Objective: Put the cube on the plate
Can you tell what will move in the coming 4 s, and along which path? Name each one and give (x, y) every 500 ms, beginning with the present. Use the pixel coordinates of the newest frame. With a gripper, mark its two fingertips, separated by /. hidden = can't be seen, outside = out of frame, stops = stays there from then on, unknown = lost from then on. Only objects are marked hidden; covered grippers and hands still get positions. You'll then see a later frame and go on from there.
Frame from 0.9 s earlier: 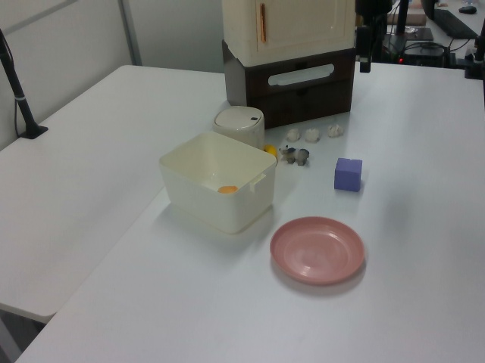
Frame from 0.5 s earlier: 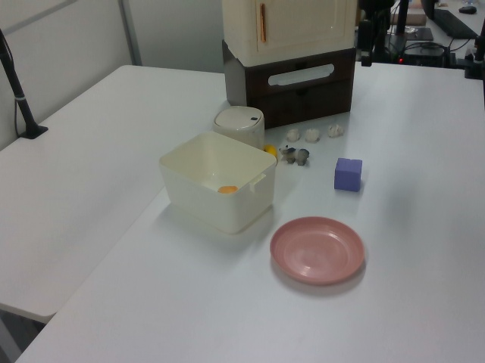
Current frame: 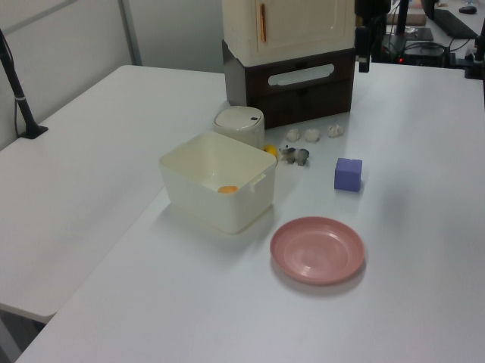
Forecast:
purple cube: (348, 175) (348, 175) (348, 175) (348, 175) (348, 175) (344, 168) (332, 183) (321, 244) (319, 244)
gripper: (375, 58)/(363, 72) (362, 74)/(351, 89) (345, 111)/(336, 127) (344, 152)/(337, 171) (344, 161)/(338, 180) (340, 161)/(336, 173) (328, 177)/(321, 190) (324, 222)/(309, 243) (339, 144)/(324, 167)

